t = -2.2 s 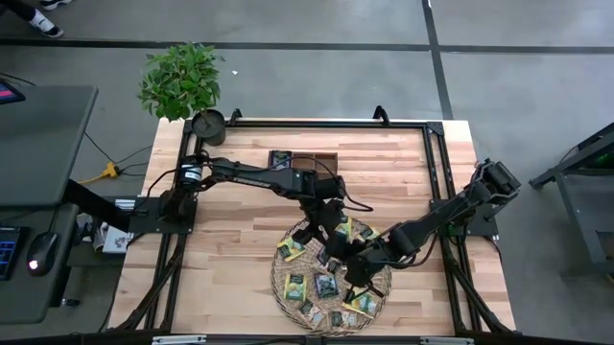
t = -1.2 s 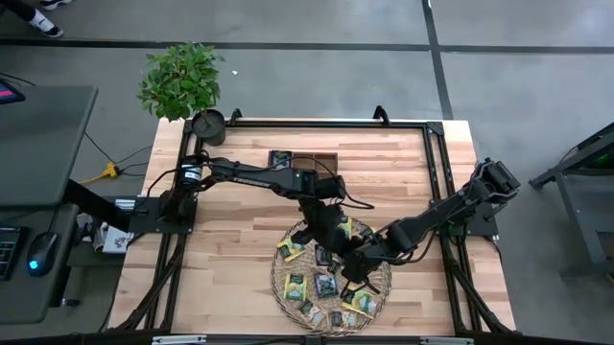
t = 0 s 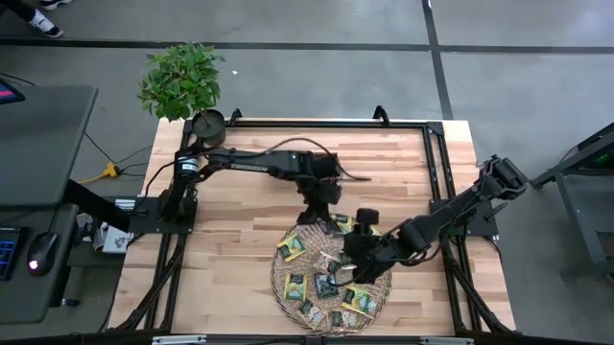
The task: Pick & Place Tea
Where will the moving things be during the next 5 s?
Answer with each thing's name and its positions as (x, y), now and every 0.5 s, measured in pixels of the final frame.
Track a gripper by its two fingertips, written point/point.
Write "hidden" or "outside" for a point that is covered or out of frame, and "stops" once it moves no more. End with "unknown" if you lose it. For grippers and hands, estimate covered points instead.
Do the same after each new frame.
dark blue tea bag: (328, 225) (323, 200) (318, 174) (307, 161) (293, 157) (282, 155) (281, 156) stops
robot's left gripper: (329, 220)/(329, 220) (327, 184)/(327, 184) (321, 159)/(321, 159) (300, 154)/(300, 154) (282, 151)/(282, 151) (277, 149)/(277, 149) (277, 154)/(277, 154) (276, 152)/(278, 154) (276, 149)/(279, 153) (282, 161)/(282, 163) (289, 198)/(289, 198)
robot's right gripper: (343, 248)/(344, 236) (354, 250)/(358, 239) (357, 245)/(361, 235) (356, 242)/(360, 231) (354, 243)/(359, 232) (353, 241)/(358, 231) (353, 241)/(358, 231) (352, 241)/(357, 231) (353, 243)/(358, 233) (351, 246)/(355, 236) (350, 252)/(354, 242)

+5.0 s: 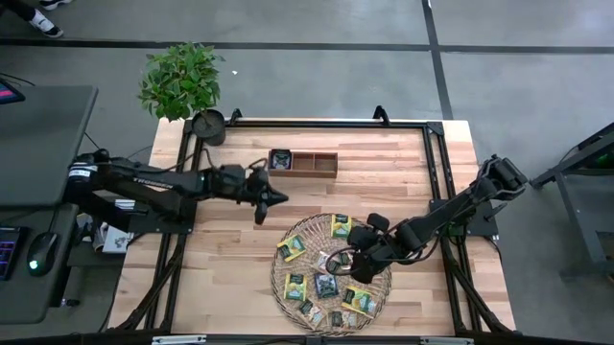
robot's left gripper: (289, 198)/(289, 198) (282, 224)/(282, 224) (275, 245)/(275, 245) (277, 265)/(277, 265) (288, 287)/(288, 287) (288, 284)/(288, 284) (284, 283)/(284, 283) stops
robot's right gripper: (350, 252)/(354, 242) (346, 262)/(348, 252) (328, 253)/(328, 244) (325, 255)/(325, 247) (323, 263)/(322, 258) (319, 289)/(319, 289) (301, 297)/(301, 296) stops

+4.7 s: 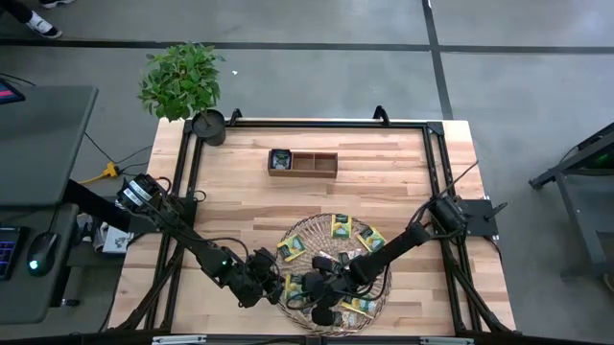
yellow-green tea bag: (296, 287) (296, 287) (297, 287) (297, 287) (298, 287) (300, 288) (303, 282) (310, 255) (311, 215) (308, 173) (305, 156)
robot's left gripper: (284, 280)/(284, 280) (287, 277)/(289, 279) (287, 273)/(294, 277) (288, 276)/(295, 279) (293, 280)/(294, 280) (294, 280)/(294, 280) (296, 278)/(296, 278) (308, 249)/(308, 249) (315, 208)/(315, 208) (307, 165)/(307, 165) (301, 151)/(301, 151)
robot's right gripper: (304, 296)/(304, 296) (306, 294)/(306, 294) (306, 294)/(306, 294) (306, 294)/(306, 294) (306, 294)/(306, 294) (308, 298)/(308, 298) (327, 290)/(327, 290) (355, 274)/(355, 274) (365, 263)/(365, 263) (359, 236)/(359, 236) (353, 224)/(353, 224)

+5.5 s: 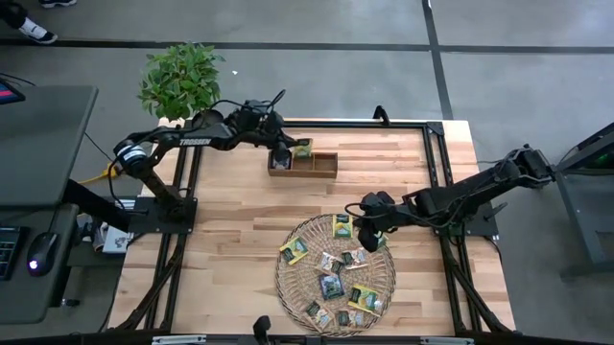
robot's left gripper: (299, 142)/(299, 142) (301, 145)/(301, 145) (300, 148)/(300, 148) (300, 146)/(301, 147) (301, 155)/(302, 158) (290, 192)/(293, 197) (280, 233)/(284, 236) (278, 255)/(283, 258) stops
robot's right gripper: (353, 223)/(353, 223) (353, 222)/(353, 222) (353, 222)/(353, 222) (353, 222)/(353, 222) (349, 226)/(349, 226) (333, 236)/(333, 236) (317, 250)/(317, 250) (309, 259)/(309, 259) (308, 254)/(308, 254) stops

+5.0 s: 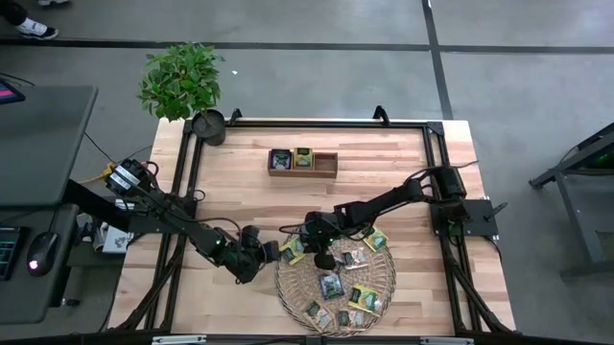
robot's left gripper: (275, 255)/(281, 254) (277, 252)/(283, 250) (280, 251)/(286, 248) (284, 248)/(285, 248) (284, 248)/(284, 248) (281, 244)/(281, 244) (291, 243)/(291, 243) (294, 243)/(294, 243) (298, 241)/(298, 241) (298, 240)/(298, 240) (295, 236)/(295, 236)
robot's right gripper: (305, 252)/(305, 252) (305, 250)/(305, 250) (305, 250)/(305, 250) (303, 250)/(303, 250) (305, 250)/(305, 250) (311, 251)/(311, 251) (306, 247)/(306, 246) (304, 244)/(301, 235) (301, 244)/(299, 236) (299, 242)/(298, 238) (298, 237)/(298, 237)

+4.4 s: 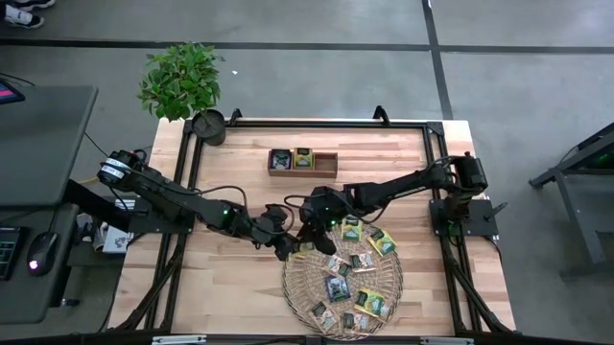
yellow-green tea bag: (303, 247) (303, 246) (300, 235) (304, 210) (324, 180) (324, 175) (324, 172) (325, 172) (325, 174) (325, 176) (310, 163)
robot's left gripper: (298, 240)/(298, 240) (297, 239)/(297, 239) (290, 219)/(290, 219) (285, 201)/(286, 202) (310, 186)/(312, 195) (315, 170)/(316, 180) (315, 162)/(315, 172) (315, 169)/(315, 169) (315, 169)/(315, 169) (316, 174)/(316, 174) (303, 163)/(303, 163)
robot's right gripper: (299, 242)/(298, 237) (298, 238)/(298, 238) (300, 235)/(300, 235) (303, 206)/(303, 206) (330, 172)/(330, 172) (328, 162)/(328, 162) (328, 166)/(328, 166) (328, 166)/(328, 166) (328, 170)/(328, 168) (331, 167)/(335, 156) (350, 171)/(355, 160)

